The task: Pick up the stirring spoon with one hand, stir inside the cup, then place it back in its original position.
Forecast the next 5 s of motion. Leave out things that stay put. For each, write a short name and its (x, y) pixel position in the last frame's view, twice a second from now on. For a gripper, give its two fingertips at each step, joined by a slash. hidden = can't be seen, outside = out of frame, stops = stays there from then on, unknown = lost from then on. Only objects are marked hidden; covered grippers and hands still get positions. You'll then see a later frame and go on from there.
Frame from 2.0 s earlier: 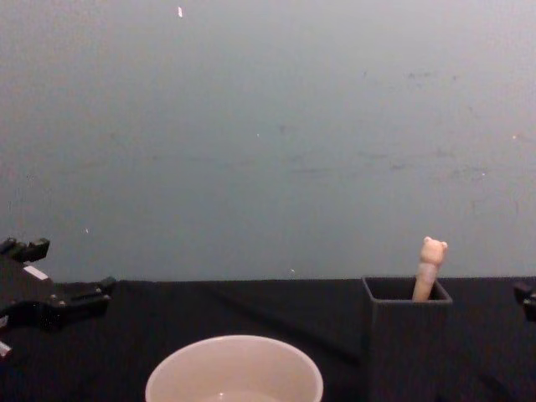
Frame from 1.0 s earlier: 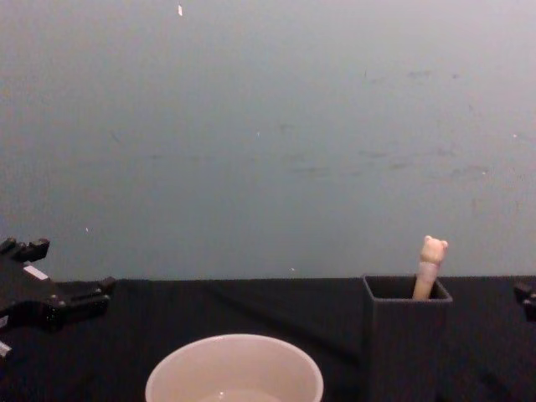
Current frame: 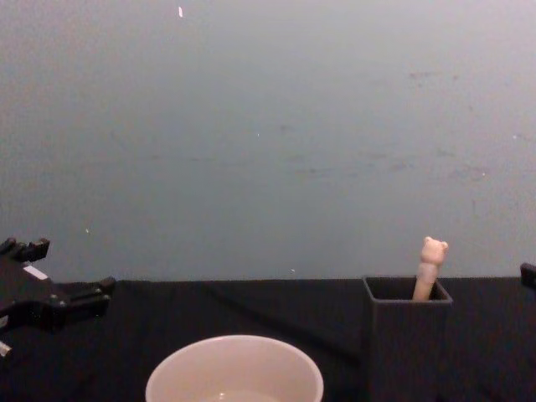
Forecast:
metal spoon with peach bear handle: (415, 323) (415, 323) (415, 323) (415, 323) (415, 323) (415, 323) (415, 323) (418, 322) (421, 321) (422, 317) (422, 312)
robot's right gripper: (529, 273)/outside (523, 282)/outside (459, 282)/(509, 255) (424, 274)/(473, 254) (408, 273)/(457, 255) (408, 274)/(456, 256) (409, 272)/(454, 256) (420, 267)/(443, 259) (428, 265)/(439, 261) (428, 266)/(439, 262) (426, 261)/(437, 257)

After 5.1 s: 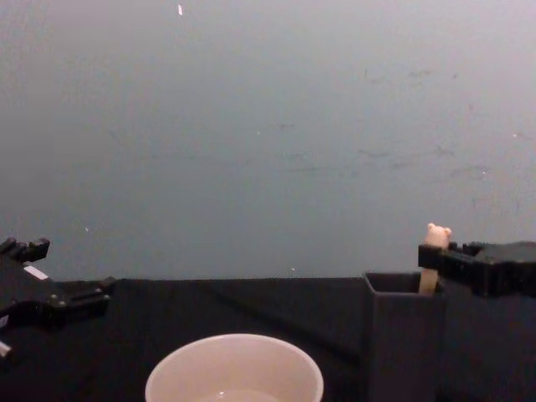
metal spoon with peach bear handle: (422, 312) (429, 254) (422, 180) (378, 165) (314, 223) (277, 299) (251, 339) (216, 356) (234, 341) (264, 317) (284, 332)
robot's right gripper: (427, 254)/(437, 251) (440, 199)/(451, 197) (446, 112)/(457, 113) (405, 88)/(416, 91) (326, 145)/(337, 145) (273, 237)/(285, 231) (252, 283)/(264, 274) (208, 295)/(222, 286) (198, 268)/(212, 261) (253, 253)/(266, 247) (295, 261)/(306, 255)

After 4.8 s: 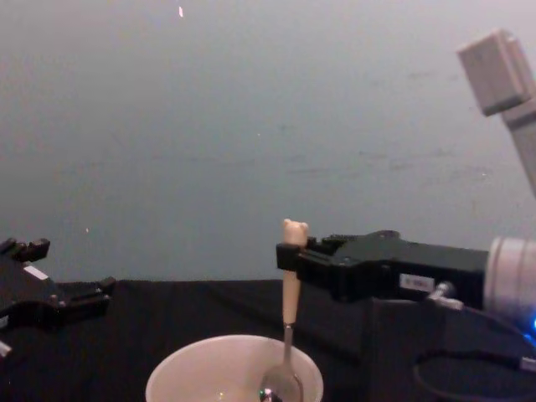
metal spoon with peach bear handle: (288, 318) (279, 353) (224, 367) (225, 345) (261, 325) (265, 342) (237, 368) (224, 346) (240, 336) (277, 333) (269, 338)
robot's right gripper: (285, 255)/(297, 248) (277, 286)/(289, 278) (212, 306)/(226, 296) (208, 285)/(222, 279) (258, 264)/(271, 259) (276, 278)/(288, 272) (234, 303)/(247, 295) (199, 291)/(214, 285) (243, 275)/(256, 270) (293, 269)/(305, 265) (286, 303)/(298, 296)

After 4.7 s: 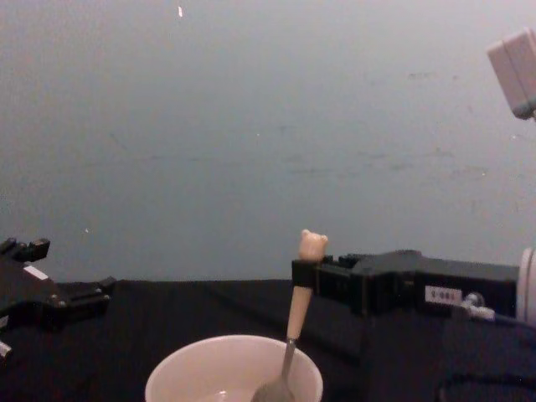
metal spoon with peach bear handle: (292, 332) (254, 343) (226, 342) (256, 323) (285, 319) (282, 294) (311, 227) (367, 175) (426, 174) (430, 212) (421, 256)
robot's right gripper: (300, 273)/(312, 268) (266, 309)/(279, 301) (224, 287)/(238, 281) (263, 253)/(276, 249) (290, 260)/(303, 256) (288, 236)/(300, 235) (324, 160)/(337, 163) (386, 108)/(397, 113) (451, 103)/(461, 108) (441, 146)/(452, 149) (419, 195)/(430, 196)

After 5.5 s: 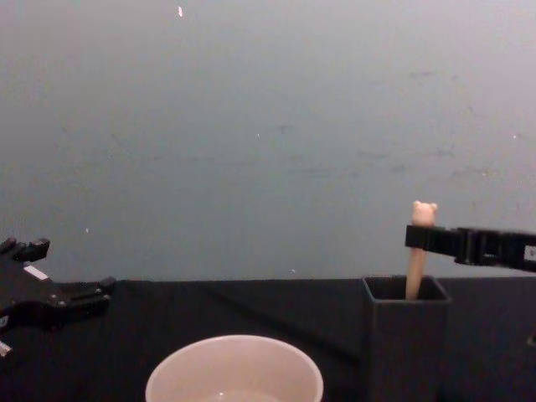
metal spoon with peach bear handle: (411, 301) (412, 312) (414, 315) (415, 318) (414, 324) stops
robot's right gripper: (414, 236)/(426, 236) (418, 251)/(430, 251) (424, 256)/(435, 257) (424, 257)/(436, 257) (421, 256)/(437, 256) (407, 256)/(446, 256) (418, 200)/(475, 203) (485, 198)/outside (501, 320)/outside stops

